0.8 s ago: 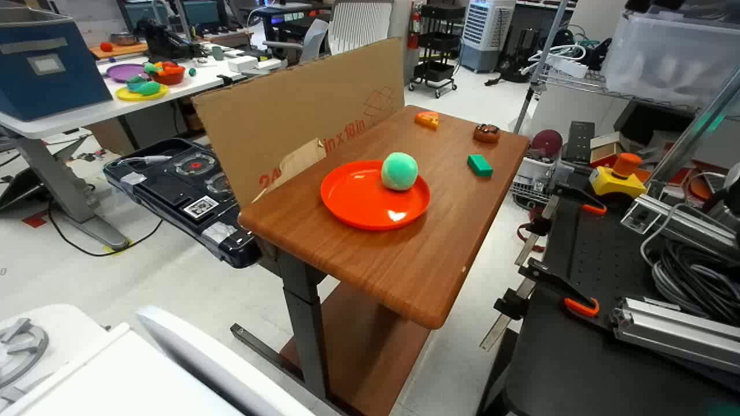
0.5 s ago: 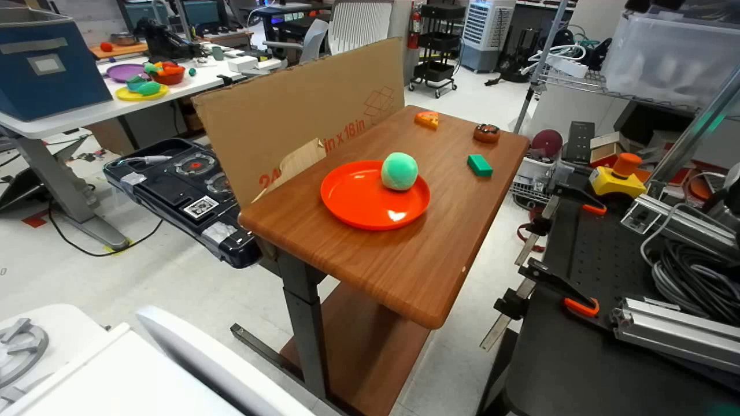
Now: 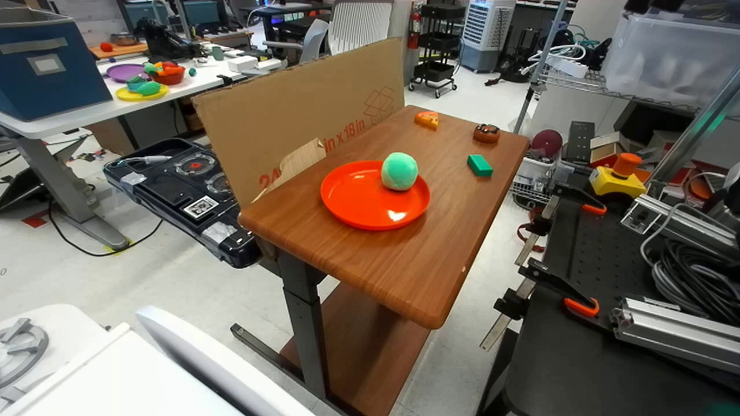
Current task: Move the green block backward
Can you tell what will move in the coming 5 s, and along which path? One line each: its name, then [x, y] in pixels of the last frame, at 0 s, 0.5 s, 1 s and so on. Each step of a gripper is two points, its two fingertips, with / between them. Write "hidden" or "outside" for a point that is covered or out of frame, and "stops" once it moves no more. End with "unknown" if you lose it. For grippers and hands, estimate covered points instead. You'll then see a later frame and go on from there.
green block: [480, 165] [480, 165] [480, 165] [480, 165] [480, 165] [480, 165] [478, 163] [462, 144] [446, 128] [423, 130] [400, 133]
gripper: [638, 9]/[664, 7] [579, 35]/[586, 48] [514, 75]/[512, 95] [491, 111]/[491, 133] [491, 138]/[496, 162] [484, 147]/[493, 171] [475, 154]/[486, 179] [472, 155]/[479, 173] [440, 112]/[439, 128] [406, 91]/[396, 102] [395, 121]/[381, 132]

